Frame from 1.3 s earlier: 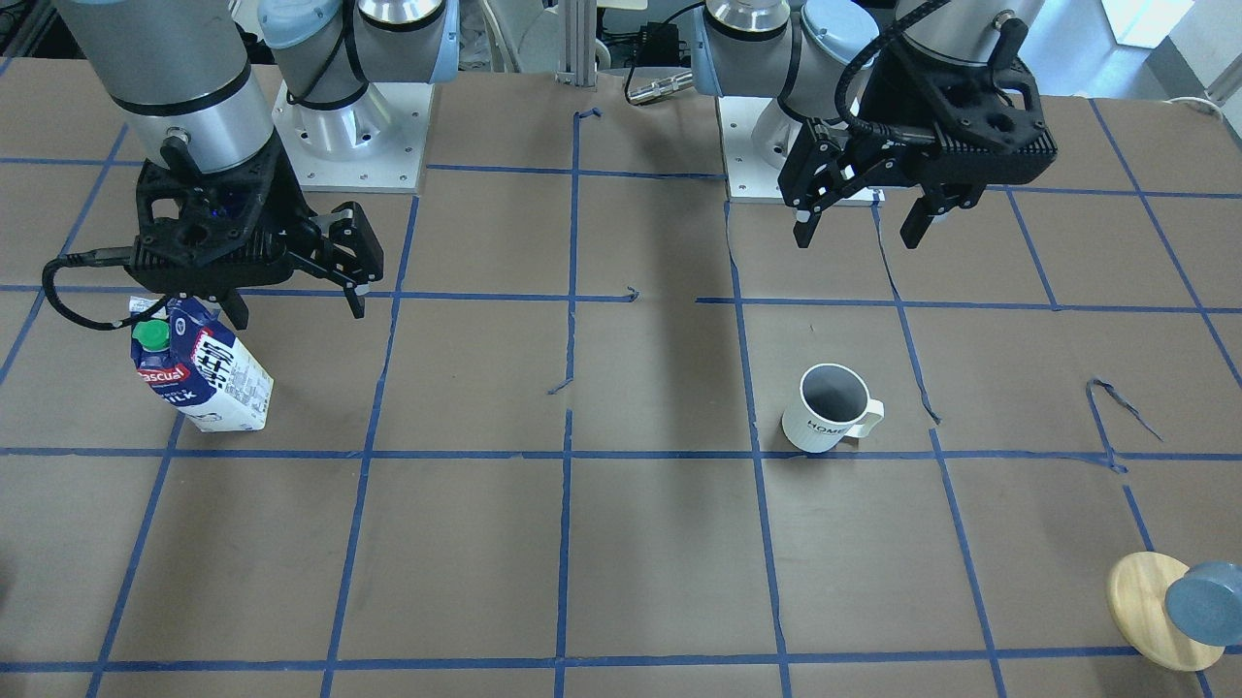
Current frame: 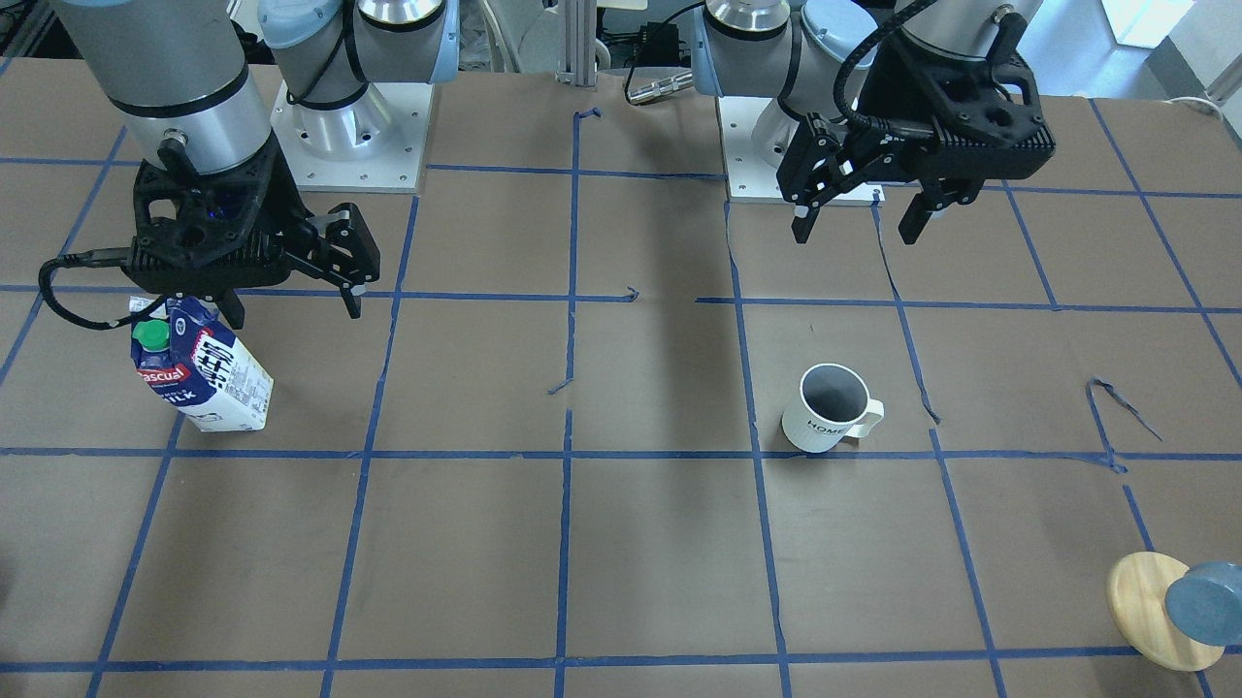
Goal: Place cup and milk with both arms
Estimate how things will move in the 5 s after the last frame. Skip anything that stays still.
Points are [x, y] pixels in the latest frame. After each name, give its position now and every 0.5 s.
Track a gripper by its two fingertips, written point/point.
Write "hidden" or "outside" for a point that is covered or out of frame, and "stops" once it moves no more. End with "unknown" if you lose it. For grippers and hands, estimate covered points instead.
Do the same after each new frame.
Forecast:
blue and white milk carton: [204, 368] [204, 368] [204, 368] [204, 368] [204, 368] [204, 368] [202, 368] [196, 365] [189, 363] [226, 349] [269, 333]
white mug: [829, 407] [829, 407] [829, 407] [829, 407] [829, 407] [829, 407] [827, 407] [821, 404] [814, 402] [731, 457] [638, 521]
robot's left gripper: [900, 237]/[802, 238] [902, 239]/[804, 240] [903, 240]/[805, 241] [903, 240]/[806, 241] [894, 267]/[802, 269] [843, 355]/[766, 353] [828, 373]/[761, 372] [800, 385]/[784, 384] [793, 389]/[790, 389] [713, 421]/[710, 421] [592, 506]/[589, 506]
robot's right gripper: [351, 316]/[245, 325] [352, 316]/[246, 325] [352, 316]/[245, 325] [334, 319]/[227, 327] [244, 331]/[141, 341] [191, 337]/[103, 347] [195, 344]/[114, 353] [177, 350]/[142, 354] [168, 336]/[144, 340] [209, 321]/[178, 326] [243, 297]/[218, 300]

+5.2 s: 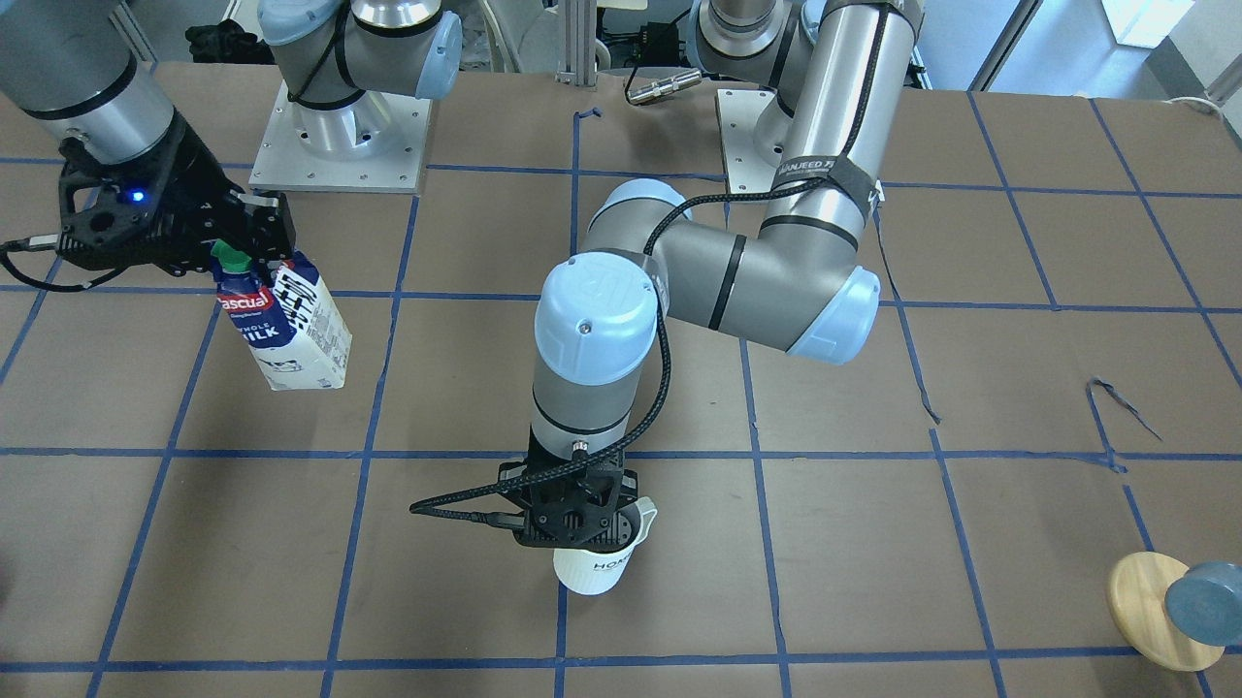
blue and white milk carton: [287, 326] [307, 344] [350, 397] [398, 455] [445, 514] [481, 543] stops
white mug: [598, 549] [568, 557] stops
robot's left gripper: [564, 527]/[560, 527] [555, 534]/[540, 533] [615, 522]/[540, 515] [740, 360]/[642, 344] [826, 244]/[727, 227] [850, 244]/[751, 230] [873, 259]/[773, 248] stops
robot's right gripper: [274, 286]/[250, 289] [303, 298]/[277, 300] [284, 381]/[258, 384] [386, 467]/[360, 470] [441, 487]/[416, 489] [480, 514]/[456, 516] [483, 527]/[460, 528] [497, 524]/[441, 528] [456, 452]/[355, 459] [345, 318]/[237, 333] [345, 300]/[238, 313]

